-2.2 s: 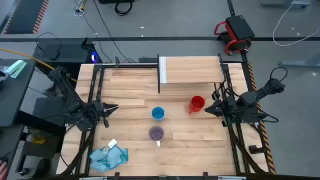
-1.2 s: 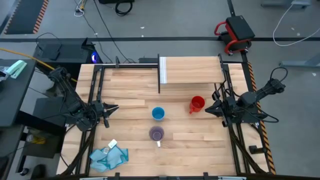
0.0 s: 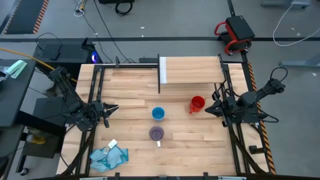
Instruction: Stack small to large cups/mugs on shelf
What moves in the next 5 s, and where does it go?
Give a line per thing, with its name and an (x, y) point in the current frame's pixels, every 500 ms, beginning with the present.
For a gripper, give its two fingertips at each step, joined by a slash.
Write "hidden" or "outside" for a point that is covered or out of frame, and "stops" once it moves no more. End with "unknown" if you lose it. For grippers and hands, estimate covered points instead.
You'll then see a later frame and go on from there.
robot's right gripper: (205, 111)/(205, 110) (205, 111)/(205, 110) (208, 108)/(207, 107) (206, 110)/(206, 108) (190, 118)/(189, 116) (178, 117)/(179, 114) (170, 124)/(172, 121) (166, 125)/(167, 122) (162, 128)/(164, 125) (162, 131)/(163, 127) (162, 133)/(163, 130)

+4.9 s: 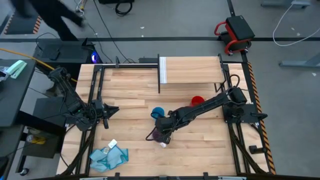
purple mug with white handle: (159, 136) (159, 136) (162, 126) (165, 115) (167, 104) (170, 81) (174, 70) (177, 67) (176, 67) (174, 66) (173, 66)
robot's left gripper: (119, 107)/(119, 109) (119, 107)/(119, 109) (119, 107)/(119, 109) (119, 107)/(119, 109) (119, 108)/(119, 109) (119, 108)/(119, 109) (119, 107)/(119, 108) (119, 101)/(120, 102) stops
robot's right gripper: (162, 133)/(164, 130) (162, 133)/(163, 130) (162, 132)/(162, 132) (166, 123)/(166, 123) (172, 96)/(172, 96) (176, 74)/(177, 74) (181, 64)/(182, 64) (182, 62)/(183, 62) (182, 62)/(182, 62) (180, 61)/(180, 61) (178, 62)/(178, 62)

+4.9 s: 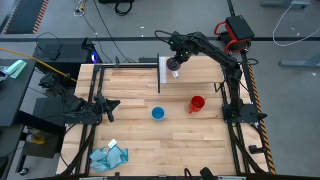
robot's right gripper: (178, 62)/(179, 62) (177, 62)/(178, 62) (177, 63)/(178, 62) (177, 62)/(178, 62) (176, 62)/(179, 61) (177, 59)/(181, 57) (180, 65)/(183, 63) (168, 110)/(170, 106) (163, 107)/(165, 103) (162, 110)/(164, 107) (162, 111)/(163, 108)

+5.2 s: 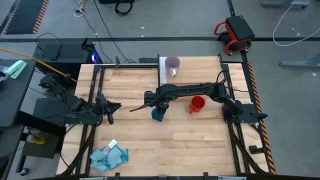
blue plastic cup: (158, 114) (158, 114) (161, 114) (171, 105) (179, 82) (185, 72) (192, 66) stops
robot's right gripper: (160, 112)/(162, 108) (161, 111)/(162, 108) (162, 110)/(163, 110) (174, 100)/(174, 100) (185, 79)/(185, 79) (190, 68)/(190, 68) (197, 64)/(197, 64) (200, 62)/(200, 62) (198, 63)/(199, 63) stops

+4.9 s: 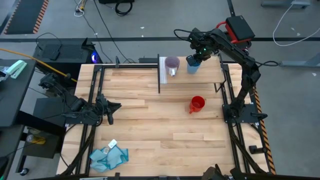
red mug: (197, 104) (197, 104) (197, 104) (197, 104) (197, 104) (197, 104) (197, 104) (197, 104) (198, 101) (202, 96) (201, 84)
robot's right gripper: (197, 62)/(200, 61) (199, 60)/(202, 59) (204, 63)/(207, 62) (206, 95)/(209, 93) (204, 101)/(207, 99) (202, 99)/(205, 98) (201, 100)/(204, 98) (201, 101)/(204, 99) (202, 98)/(203, 98) (208, 91)/(208, 91) (207, 79)/(207, 79)

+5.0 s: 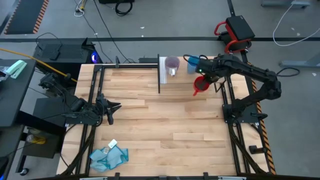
red mug: (201, 84) (207, 78) (211, 74) (210, 70) stops
robot's left gripper: (121, 103)/(121, 105) (120, 103)/(121, 105) (120, 103)/(121, 105) (120, 102)/(121, 104) (120, 102)/(121, 104) (120, 100)/(121, 102) (134, 101)/(134, 103) (152, 97)/(152, 99) (161, 94)/(161, 96) stops
robot's right gripper: (207, 79)/(207, 79) (214, 72)/(214, 72) (219, 68)/(219, 68) (216, 65)/(216, 65) (215, 66)/(216, 65) (214, 62)/(217, 61) (215, 63)/(218, 62) (209, 85)/(209, 85) (197, 78)/(198, 78) (198, 77)/(198, 77) (201, 78)/(201, 78)

